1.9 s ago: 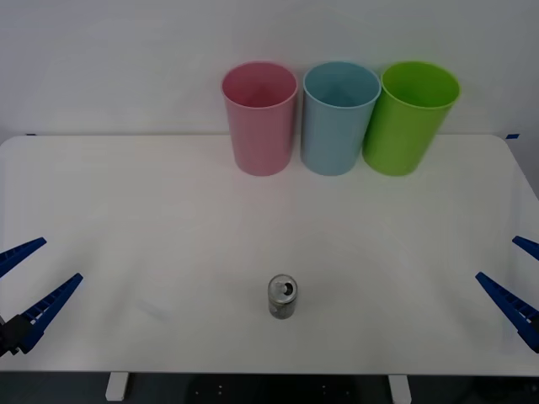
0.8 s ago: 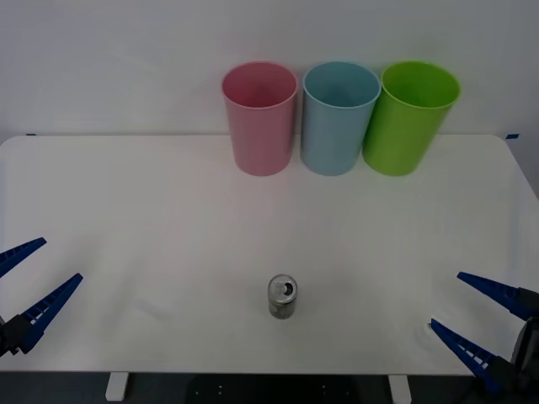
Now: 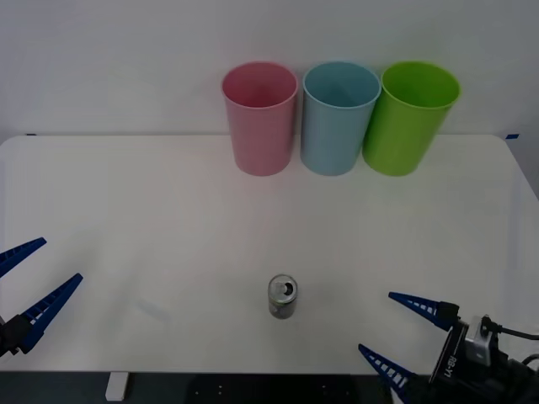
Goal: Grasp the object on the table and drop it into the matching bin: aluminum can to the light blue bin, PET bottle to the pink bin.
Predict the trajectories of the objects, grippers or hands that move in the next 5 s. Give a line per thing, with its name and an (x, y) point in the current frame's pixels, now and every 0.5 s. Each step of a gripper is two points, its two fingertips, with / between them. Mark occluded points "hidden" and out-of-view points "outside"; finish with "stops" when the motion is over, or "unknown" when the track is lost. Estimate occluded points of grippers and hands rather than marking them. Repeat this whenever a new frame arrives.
aluminum can: (282, 296) (282, 296) (282, 296) (282, 296) (282, 296) (282, 296) (282, 295) (284, 291) (294, 279) (319, 260) (347, 214)
robot's right gripper: (365, 345)/(393, 297) (328, 338)/(357, 293) (303, 328)/(335, 285) (281, 318)/(315, 278) (265, 312)/(300, 274) (257, 308)/(293, 271) (264, 297)/(281, 279) (272, 286)/(274, 284) (279, 269)/(282, 267) (305, 249)/(307, 247) (337, 211)/(339, 209)

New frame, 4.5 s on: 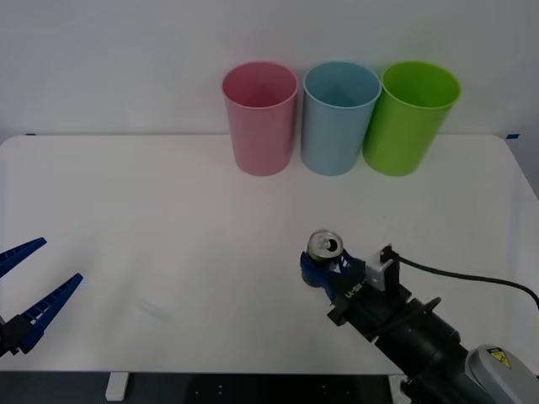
aluminum can: (322, 258) (348, 211) (375, 163) (387, 124) (389, 92) (390, 59) (372, 46) (356, 42) hidden hidden hidden
robot's right gripper: (307, 247)/(310, 245) (339, 208)/(342, 207) (362, 145)/(365, 144) (375, 107)/(377, 106) (387, 62)/(390, 61) (382, 42)/(385, 41) (359, 35)/(362, 35) (343, 32)/(346, 32) (338, 31)/(341, 30) (323, 33)/(353, 29) (315, 37)/(359, 29)

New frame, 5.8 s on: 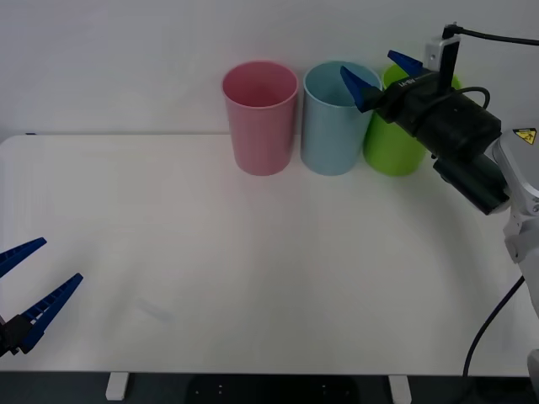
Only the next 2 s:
robot's right gripper: (345, 69)/(388, 55) (370, 117)/(413, 93) (392, 188)/(433, 155) (423, 252)/(455, 205) (456, 301)/(488, 251)

